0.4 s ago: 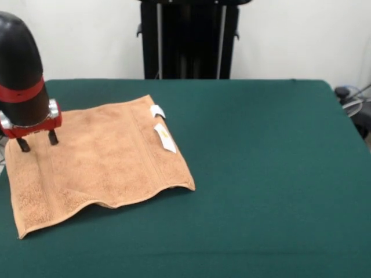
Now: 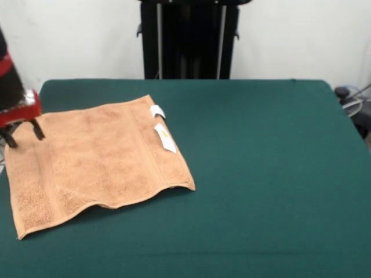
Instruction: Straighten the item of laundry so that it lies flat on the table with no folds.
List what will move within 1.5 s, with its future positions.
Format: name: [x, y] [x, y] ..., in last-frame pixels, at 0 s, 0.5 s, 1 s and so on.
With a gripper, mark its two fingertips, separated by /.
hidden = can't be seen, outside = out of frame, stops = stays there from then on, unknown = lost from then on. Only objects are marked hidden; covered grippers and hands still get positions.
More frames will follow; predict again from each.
robot gripper: [14, 147]/[42, 138] [8, 140]/[35, 133] [13, 142]/[41, 136] [15, 145]/[43, 138]

